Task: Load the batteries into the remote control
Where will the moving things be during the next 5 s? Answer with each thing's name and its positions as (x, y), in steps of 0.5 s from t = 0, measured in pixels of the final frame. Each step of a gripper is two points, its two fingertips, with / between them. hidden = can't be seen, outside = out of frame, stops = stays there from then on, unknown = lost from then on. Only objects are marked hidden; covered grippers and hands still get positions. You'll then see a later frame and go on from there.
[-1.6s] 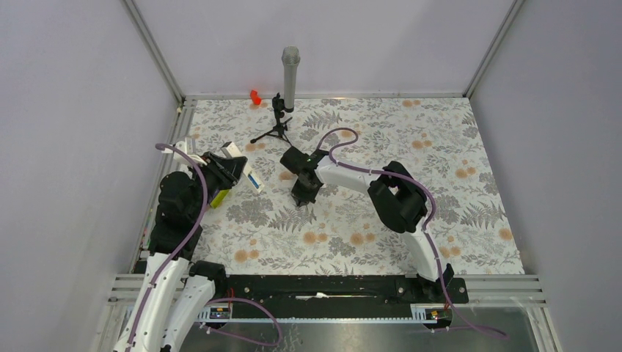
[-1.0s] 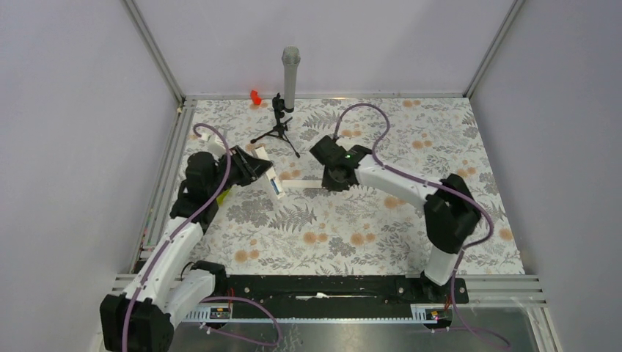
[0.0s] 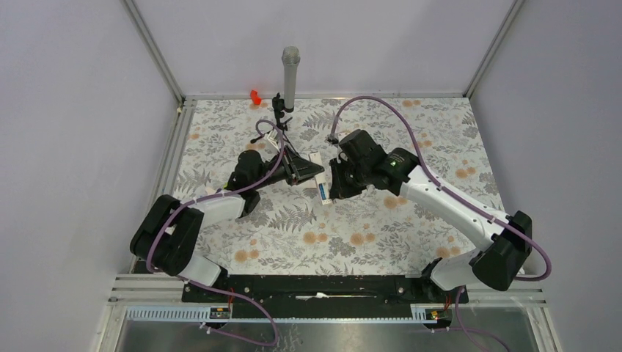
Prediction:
small dark battery: hidden hidden hidden hidden (327, 195) (325, 195) (325, 195) (326, 195) (325, 194) (324, 194) (346, 231)
robot's right gripper: (332, 195)/(332, 195) (329, 192)/(329, 192) (327, 192)/(329, 192) (328, 194)/(331, 193) (321, 190)/(333, 187) (324, 189)/(327, 188) stops

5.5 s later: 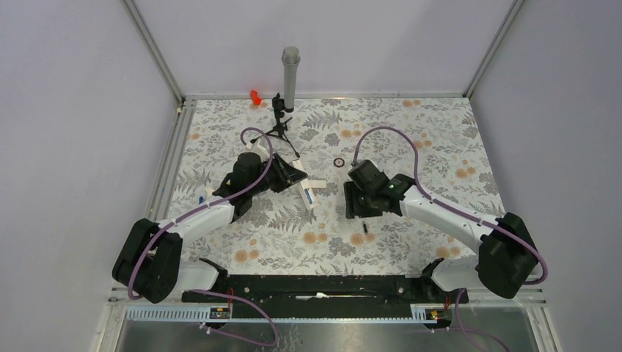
white remote control: (305, 184) (305, 181) (303, 179) (297, 178) (294, 181) (286, 177) (285, 177) (283, 173) (284, 172) stops
small dark battery: (365, 228) (365, 228) (368, 227) (367, 212) (363, 206) (363, 205) (363, 205) hidden hidden hidden hidden
robot's left gripper: (302, 177)/(306, 174) (303, 175)/(306, 174) (302, 169)/(305, 169) (295, 167)/(299, 168) (291, 170)/(295, 170) (283, 168)/(286, 167) (281, 167)/(285, 166) (281, 164)/(284, 162) stops
robot's right gripper: (347, 215)/(362, 213) (365, 224)/(376, 223) (369, 223)/(371, 223) (370, 210)/(370, 210) (368, 189)/(379, 197) (362, 195)/(372, 185) (366, 205)/(371, 193) (363, 207)/(367, 194) (362, 202)/(363, 199) (364, 201)/(364, 201) (352, 175)/(352, 175)

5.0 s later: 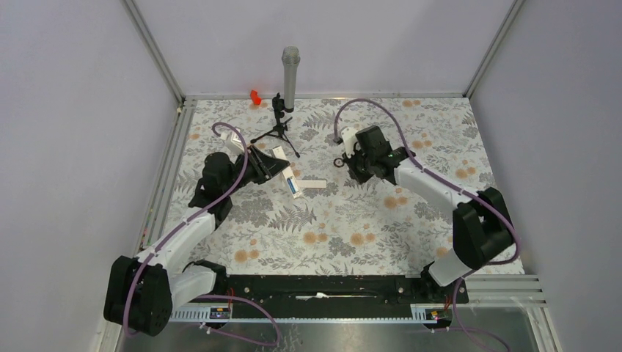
white remote control: (288, 172) (299, 183) (301, 185) (301, 185) (301, 185) (301, 185) (301, 183) (299, 177) (296, 170) (293, 165) (293, 165)
small dark battery: hidden hidden hidden hidden hidden hidden (308, 195) (305, 187) (303, 179) (300, 173) (299, 173)
robot's left gripper: (285, 163)/(288, 161) (299, 174)/(301, 172) (300, 177)/(301, 174) (301, 177)/(302, 174) (301, 177)/(302, 174) (301, 177)/(302, 174) (301, 177)/(302, 175) (301, 177)/(302, 174) (298, 164)/(297, 160) (294, 156)/(291, 151) (294, 156)/(290, 151)
robot's right gripper: (353, 175)/(353, 175) (335, 187)/(335, 187) (315, 197)/(315, 197) (313, 197)/(313, 197) (311, 195)/(312, 195) (310, 199)/(312, 198) (307, 198)/(313, 196) (301, 189)/(315, 184) (309, 180)/(326, 174) (304, 175)/(316, 173) (303, 171)/(310, 170)

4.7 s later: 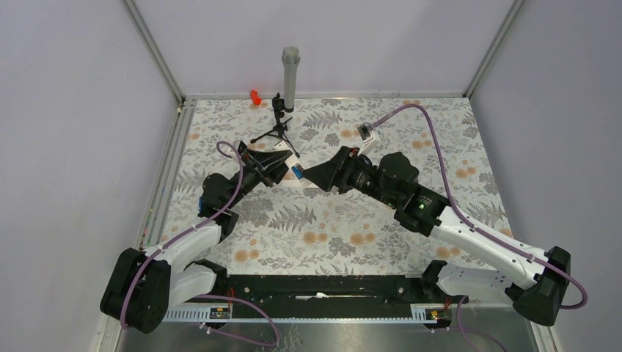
white remote control: (293, 164) (293, 165) (293, 167) (293, 170) (294, 178) (296, 186) (297, 185) (293, 181) (281, 177) (278, 176) (275, 179)
small dark battery: (299, 172) (299, 174) (299, 175) (298, 180) (298, 191) (300, 201) (300, 201) (296, 196) (289, 187) hidden (282, 187)
robot's left gripper: (294, 155)/(291, 151) (294, 156)/(290, 152) (293, 156)/(290, 151) (293, 160)/(292, 156) (293, 162)/(296, 162) (299, 175)/(301, 176) (301, 173)/(302, 174) (295, 170)/(297, 170) (278, 170)/(281, 167) (276, 169)/(278, 165) (274, 172)/(276, 168)
robot's right gripper: (303, 171)/(314, 170) (303, 171)/(308, 171) (301, 170)/(306, 170) (303, 173)/(308, 172) (301, 177)/(316, 173) (299, 200)/(309, 190) (302, 201)/(304, 198) (298, 199)/(309, 189) (290, 196)/(307, 182) (281, 197)/(292, 186) (282, 197)/(289, 190)

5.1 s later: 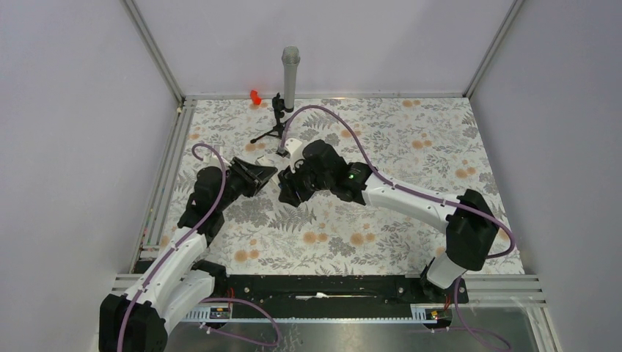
white remote control: (275, 179) (275, 179) (280, 185) (287, 196) (295, 207) (306, 219) (312, 224) stops
robot's left gripper: (273, 172)/(275, 168) (273, 171)/(275, 167) (273, 171)/(275, 167) (266, 175)/(275, 162) (235, 185)/(249, 167) (236, 189)/(251, 172) (239, 187)/(253, 171) (240, 185)/(255, 170) (261, 191)/(274, 178) (272, 181)/(281, 172) (281, 180)/(288, 173)
robot's right gripper: (280, 199)/(288, 190) (276, 198)/(284, 191) (276, 196)/(283, 190) (281, 198)/(286, 192) (308, 221)/(311, 213) (321, 231)/(323, 223) (325, 234)/(327, 224) (323, 236)/(327, 217) (323, 183)/(340, 178) (320, 181)/(330, 182) (319, 181)/(329, 183)

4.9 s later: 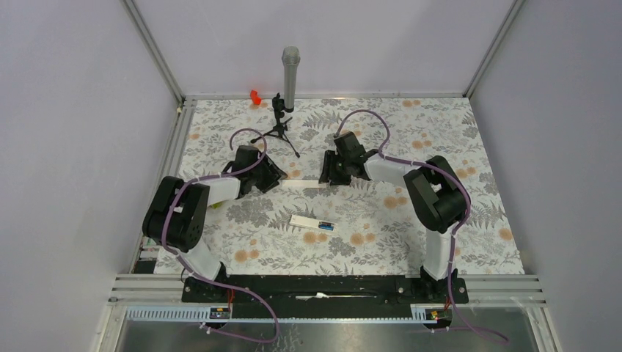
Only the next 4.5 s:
white battery cover: (305, 184) (305, 184) (308, 193) (308, 197) (308, 198) (308, 199) (309, 201) (313, 207) (318, 215) (319, 216)
robot's left gripper: (278, 182)/(286, 175) (283, 180)/(289, 174) (287, 189)/(293, 182) (293, 197)/(299, 191) (281, 202)/(293, 193) (287, 196)/(298, 187) (290, 200)/(299, 192) (293, 202)/(302, 193) (303, 219)/(312, 210) (300, 221)/(309, 213)
robot's right gripper: (320, 181)/(331, 183) (317, 182)/(326, 183) (323, 191)/(333, 193) (327, 198)/(337, 200) (328, 196)/(338, 197) (323, 195)/(332, 196) (325, 197)/(334, 198) (327, 201)/(337, 202) (326, 206)/(335, 207) (329, 209)/(338, 210)

